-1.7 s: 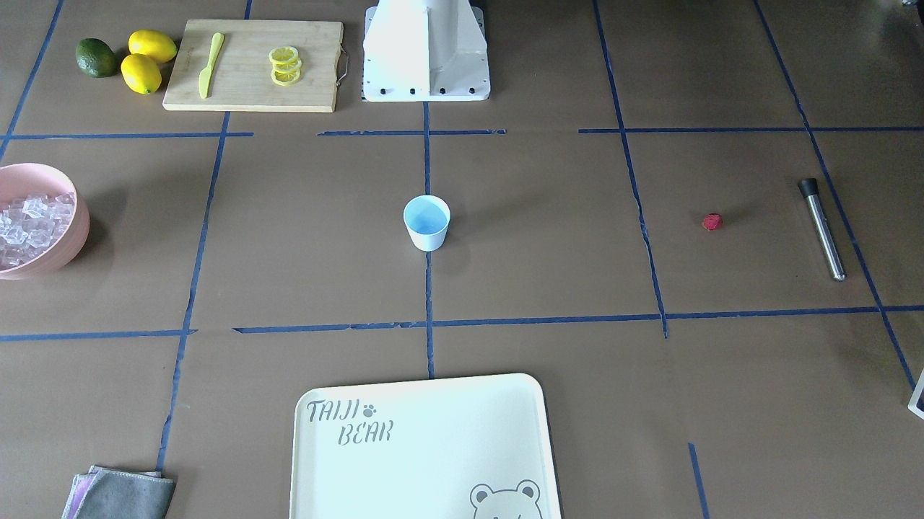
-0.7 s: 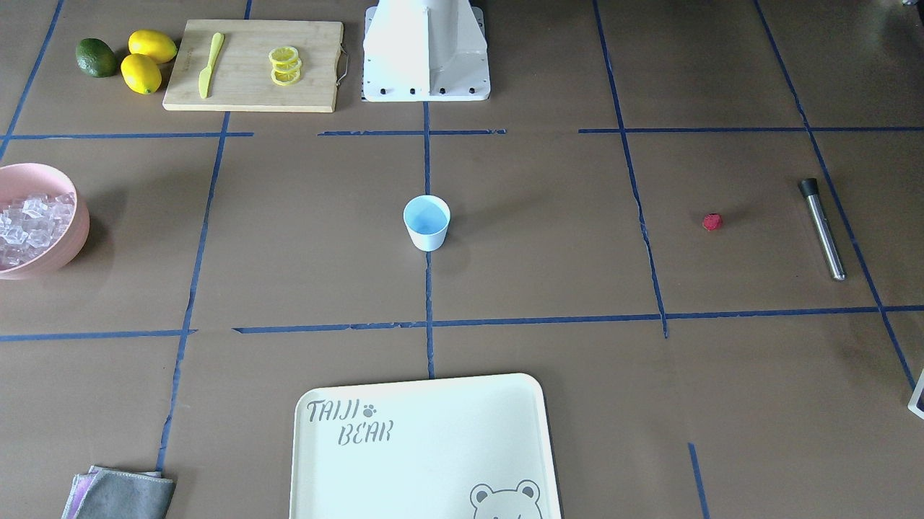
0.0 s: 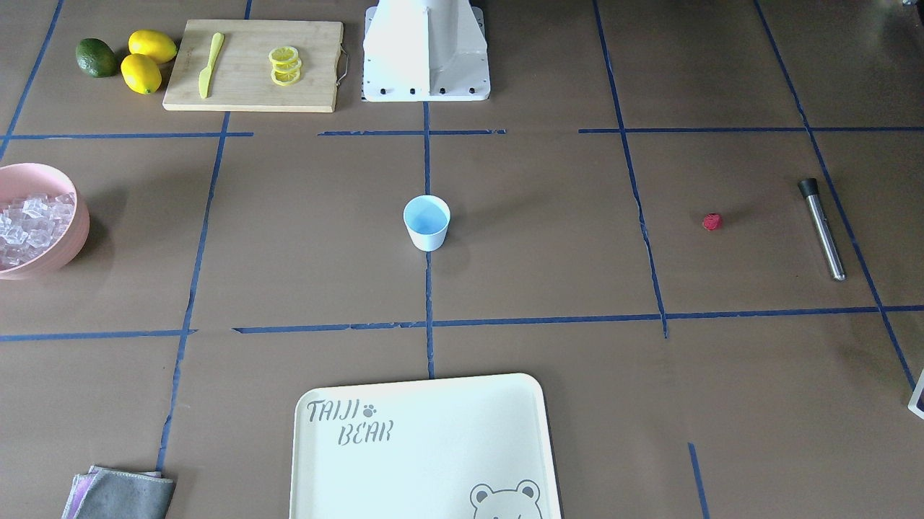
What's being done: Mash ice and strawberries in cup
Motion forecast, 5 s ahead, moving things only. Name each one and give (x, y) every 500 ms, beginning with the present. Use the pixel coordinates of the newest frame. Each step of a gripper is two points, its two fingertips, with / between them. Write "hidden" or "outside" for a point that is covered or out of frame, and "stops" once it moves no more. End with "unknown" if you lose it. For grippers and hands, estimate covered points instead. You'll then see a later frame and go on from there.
robot's right gripper: outside outside outside outside outside (4, 203)/outside (38, 200)/outside (50, 205)/(7, 204) (55, 208)/(14, 207) (57, 216)/(17, 215) (57, 214)/(18, 214)

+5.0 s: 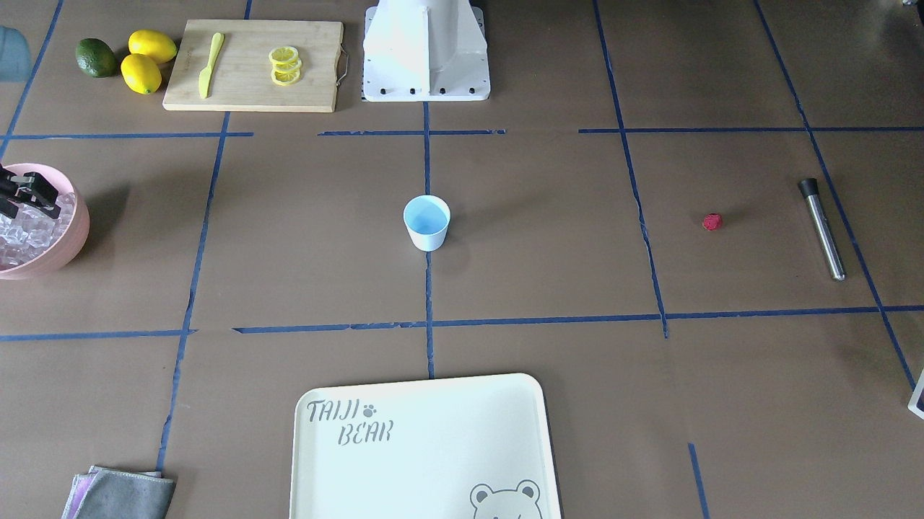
clear ice cube: (32, 216) (33, 216) (38, 211) (51, 194) (124, 177) (270, 169) (344, 185) (419, 202) (436, 208) stops
robot's right gripper: (57, 214)/(19, 214) (56, 213)/(21, 213) (44, 209)/(31, 209) (35, 177)/(21, 176) (127, 181)/(112, 181) (300, 165)/(285, 164) (413, 178)/(400, 176) (438, 206)/(426, 203) (431, 212)/(418, 210) stops

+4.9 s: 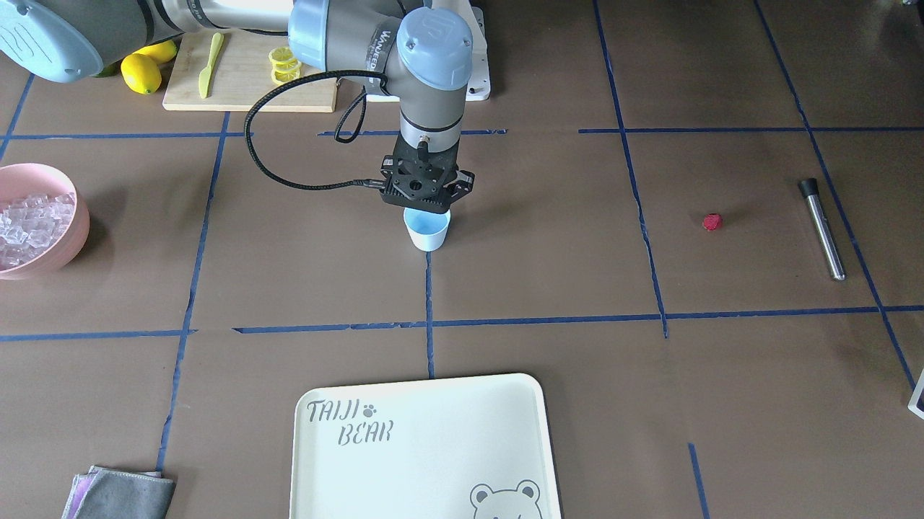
clear ice cube: (433, 212) (431, 220) (429, 229) stops
robot's right gripper: (431, 212)/(418, 209) (437, 212)/(413, 207) (446, 213)/(406, 205) (454, 212)/(400, 201) (399, 200)/(341, 192) (239, 169)/(176, 166) (90, 159)/(21, 159) (29, 179)/outside (20, 202)/outside (16, 211)/outside (16, 221)/outside

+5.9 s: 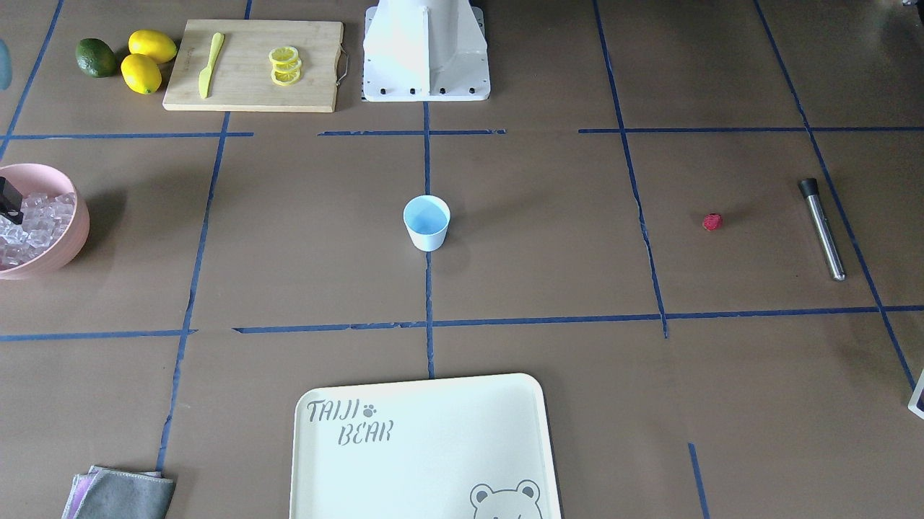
clear ice cube: hidden hidden hidden hidden hidden hidden (376, 182) (403, 197) (430, 212) stops
robot's right gripper: (20, 219)/outside (22, 221)/outside (13, 222)/outside (6, 184)/outside (48, 173)/(32, 175) (248, 183)/(233, 184) (392, 185)/(379, 184) (428, 205)/(415, 205) (438, 214)/(425, 213) stops

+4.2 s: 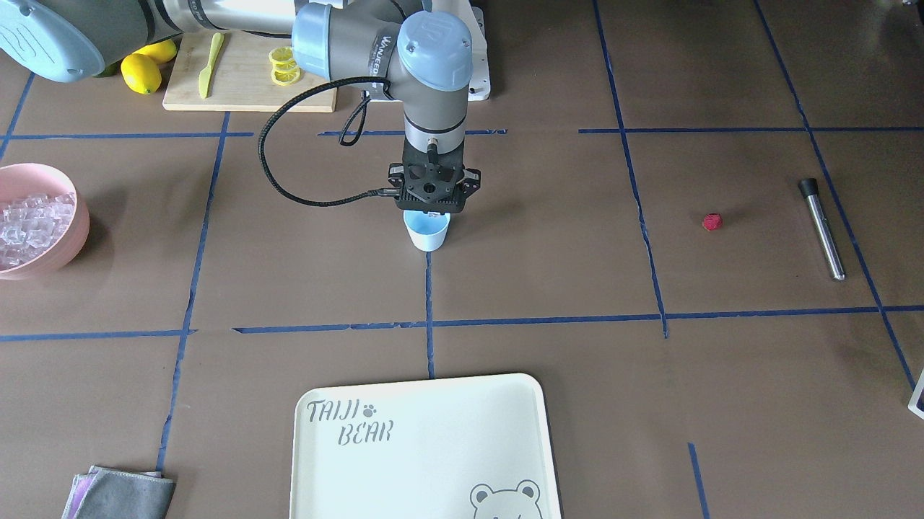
robot's right gripper: (440, 214)/(427, 213) (438, 215)/(425, 214) (438, 216)/(420, 214) (453, 214)/(405, 209) (456, 211)/(403, 207) (387, 192)/(329, 187) (230, 170)/(166, 170) (89, 180)/(21, 183) (40, 206)/outside (33, 222)/outside (33, 231)/outside

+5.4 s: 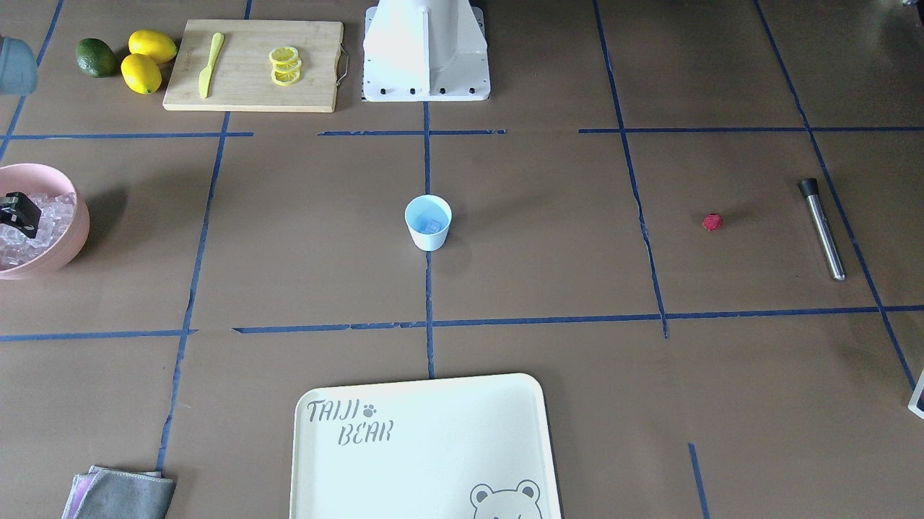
clear ice cube: (14, 236) (14, 236) (12, 233) (16, 216) (66, 184) (207, 188) (348, 193) (413, 199) (425, 207) (426, 213) (427, 220)
robot's right gripper: (35, 232)/outside (35, 233)/outside (28, 233)/(5, 233) (18, 211)/(2, 211) (78, 179)/(62, 180) (287, 176)/(272, 177) (393, 190)/(380, 190) (422, 208)/(410, 208) (431, 210)/(418, 210) (436, 212)/(423, 212) (445, 211)/(415, 210)

